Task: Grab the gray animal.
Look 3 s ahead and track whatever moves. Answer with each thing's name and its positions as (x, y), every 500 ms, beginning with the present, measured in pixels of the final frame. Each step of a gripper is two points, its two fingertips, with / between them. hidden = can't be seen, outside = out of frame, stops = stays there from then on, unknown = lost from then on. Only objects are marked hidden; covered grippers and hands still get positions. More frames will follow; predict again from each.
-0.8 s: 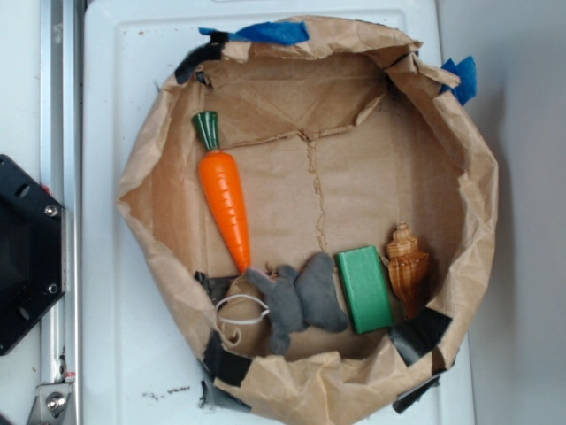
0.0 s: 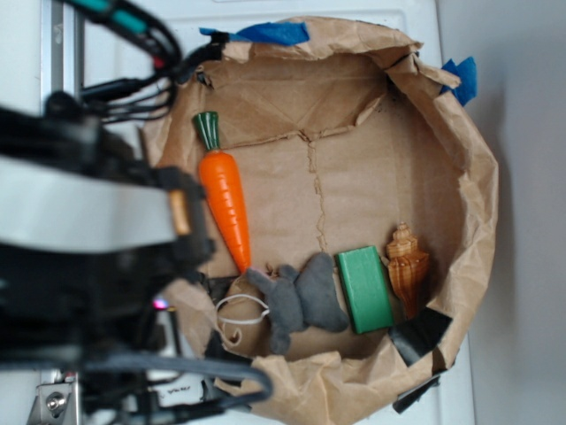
black robot gripper: (97, 261)/(181, 252) (179, 236)/(257, 227) (240, 239)/(313, 228) (262, 281)/(333, 266) (262, 300)/(333, 289) (276, 302)/(335, 293) (294, 299)/(320, 295)

